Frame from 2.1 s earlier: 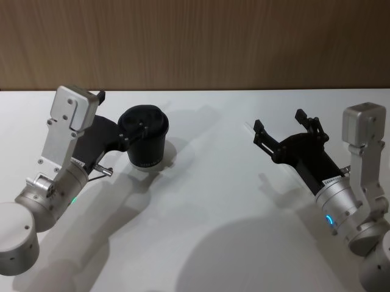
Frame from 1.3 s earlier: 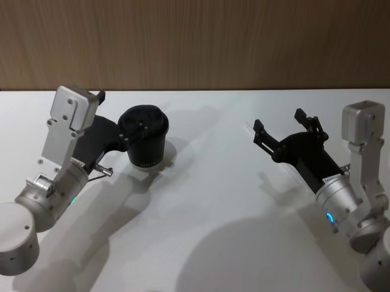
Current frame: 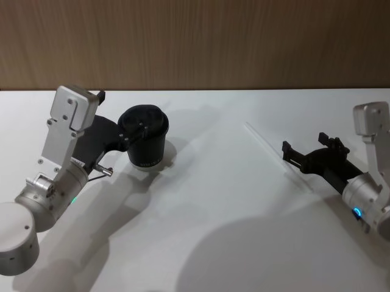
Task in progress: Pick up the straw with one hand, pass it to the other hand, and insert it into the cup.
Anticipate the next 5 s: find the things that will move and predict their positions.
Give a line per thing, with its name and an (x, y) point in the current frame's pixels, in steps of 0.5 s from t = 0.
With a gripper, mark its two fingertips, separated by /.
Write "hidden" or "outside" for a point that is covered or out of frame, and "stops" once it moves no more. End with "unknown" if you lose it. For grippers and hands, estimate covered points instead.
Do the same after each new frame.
white translucent straw: (279, 157) (279, 157) (279, 157) (279, 157) (279, 157) (279, 157) (277, 159) (276, 157) (272, 135) (263, 86) (246, 56)
robot's left gripper: (103, 93)/(144, 114) (103, 93)/(144, 114) (103, 93)/(144, 114) (103, 93)/(144, 114) (103, 93)/(144, 114) (103, 93)/(144, 114) (103, 93)/(144, 114) (103, 93)/(144, 114) (103, 93)/(144, 114) (103, 93)/(144, 114) (111, 81)/(152, 102)
robot's right gripper: (286, 146)/(321, 136) (286, 155)/(319, 142) (283, 167)/(315, 152) (282, 176)/(312, 160) (285, 177)/(304, 167) (289, 177)/(297, 173) (289, 179)/(293, 177) (290, 178)/(292, 177) (290, 153)/(291, 152) (285, 108)/(286, 107) (257, 76)/(259, 75)

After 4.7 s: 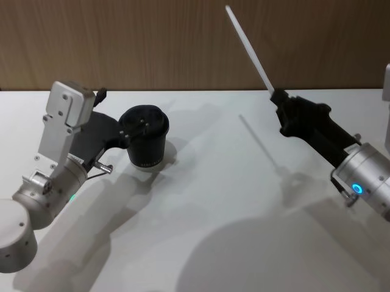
white translucent straw: (259, 66) (238, 50) (227, 48) (224, 48) (222, 48) stops
robot's left gripper: (105, 90)/(146, 111) (117, 74)/(158, 95) (131, 59)/(169, 77) (142, 43)/(172, 52) (160, 30)/(181, 30) (179, 16)/(195, 12) (194, 5)/outside outside outside (209, 2)/outside (207, 6)/outside
robot's right gripper: (274, 91)/(276, 91) (249, 72)/(250, 71) (238, 71)/(240, 71) (235, 71)/(237, 71) stops

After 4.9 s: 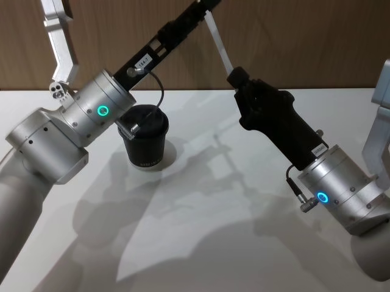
white translucent straw: (221, 48) (221, 48) (221, 48) (222, 48) (221, 48) (219, 48) (209, 48) (195, 48) (167, 46) (147, 46) (130, 46)
robot's left gripper: (207, 5)/outside (210, 6)/outside (213, 3)/outside (217, 3)/outside (217, 4)/(218, 3) (217, 5)/(217, 4) (211, 1)/(211, 0) outside outside/(166, 0) (136, 3)/(137, 3) (116, 15)/(118, 16)
robot's right gripper: (234, 72)/(235, 71) (234, 72)/(235, 71) (234, 72)/(235, 71) (234, 72)/(235, 71) (234, 72)/(235, 71) (230, 71)/(237, 69) (219, 72)/(244, 64) (214, 75)/(250, 64) stops

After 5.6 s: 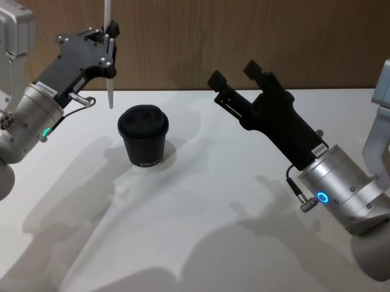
white translucent straw: (109, 47) (111, 47) (116, 49) (122, 51) (127, 54) (129, 57) (130, 60) (131, 63) (131, 72) (131, 104) (128, 110)
robot's left gripper: (113, 23)/(114, 24) (114, 24)/(116, 25) (121, 26)/(122, 27) (127, 28)/(128, 28) (132, 32)/(133, 33) (134, 35)/(135, 36) (135, 40)/(136, 40) (135, 46)/(136, 47) (134, 56)/(136, 57) (130, 60)/(145, 67) (116, 62)/(150, 75)

